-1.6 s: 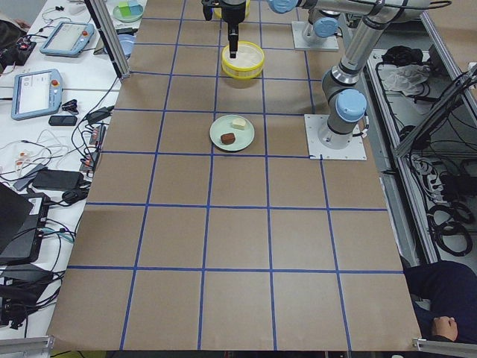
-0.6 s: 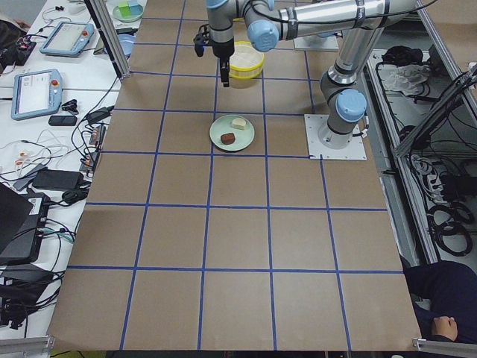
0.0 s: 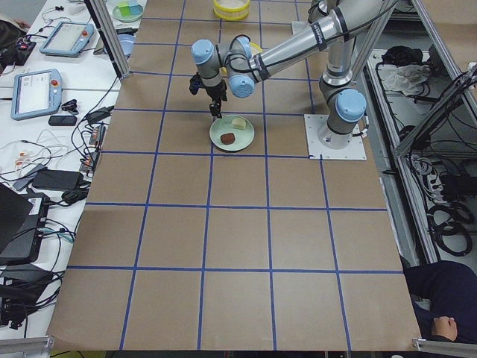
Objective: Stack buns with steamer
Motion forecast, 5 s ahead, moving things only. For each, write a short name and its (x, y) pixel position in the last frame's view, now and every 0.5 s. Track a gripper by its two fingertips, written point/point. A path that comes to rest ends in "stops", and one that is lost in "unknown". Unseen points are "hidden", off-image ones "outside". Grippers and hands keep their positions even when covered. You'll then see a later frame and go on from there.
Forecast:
pale cream bun: (238, 124) (238, 124) (238, 124) (237, 117) (233, 101) (228, 86) (234, 70) (240, 55) (244, 47) (245, 53) (245, 55)
robot's left gripper: (221, 117)/(226, 101) (231, 127)/(236, 112) (232, 126)/(237, 110) (234, 127)/(237, 119) (231, 118)/(231, 117) (225, 85)/(225, 85) (231, 44)/(231, 43) (241, 39)/(241, 38) (243, 47)/(243, 47) (244, 57)/(244, 57) (238, 60)/(238, 51)

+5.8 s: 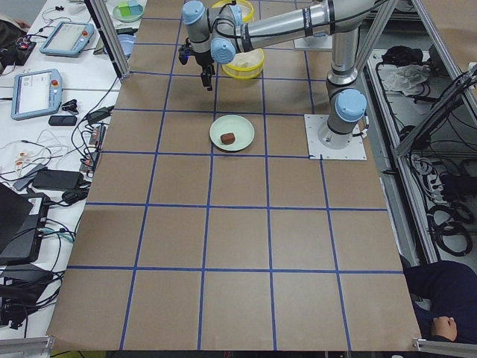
brown bun: (228, 138) (228, 138) (228, 138) (228, 138) (228, 138) (223, 132) (223, 97) (222, 59) (233, 50) (244, 44) (242, 42)
yellow steamer basket: (233, 15) (235, 33) (238, 42) (240, 45) (242, 47) stops
robot's left gripper: (211, 91)/(214, 76) (217, 119)/(219, 104) (226, 135)/(226, 119) (227, 143)/(225, 129) (226, 145)/(224, 133) (221, 135)/(220, 132) (211, 103)/(210, 100) (217, 62)/(216, 60) (234, 41)/(233, 39) (243, 46)/(243, 43) (243, 50)/(241, 35)
robot's right gripper: (236, 6)/(236, 5) (239, 25)/(239, 24) (243, 32)/(243, 31) (245, 34)/(245, 33) (245, 35)/(245, 34) (247, 36)/(247, 35) (247, 37)/(247, 32) (235, 16)/(237, 5) outside outside outside

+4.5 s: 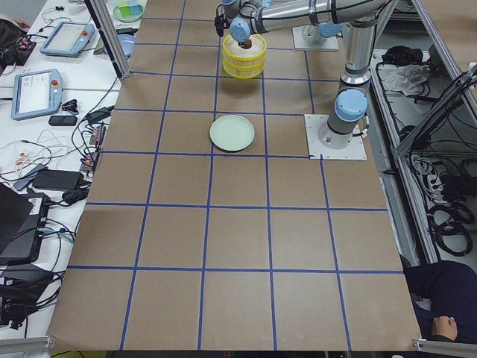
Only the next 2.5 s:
robot's left gripper: (243, 46)/(243, 43) (243, 50)/(240, 35) (225, 56)/(225, 41) (214, 56)/(217, 43) (218, 59)/(219, 45) (218, 62)/(219, 47)

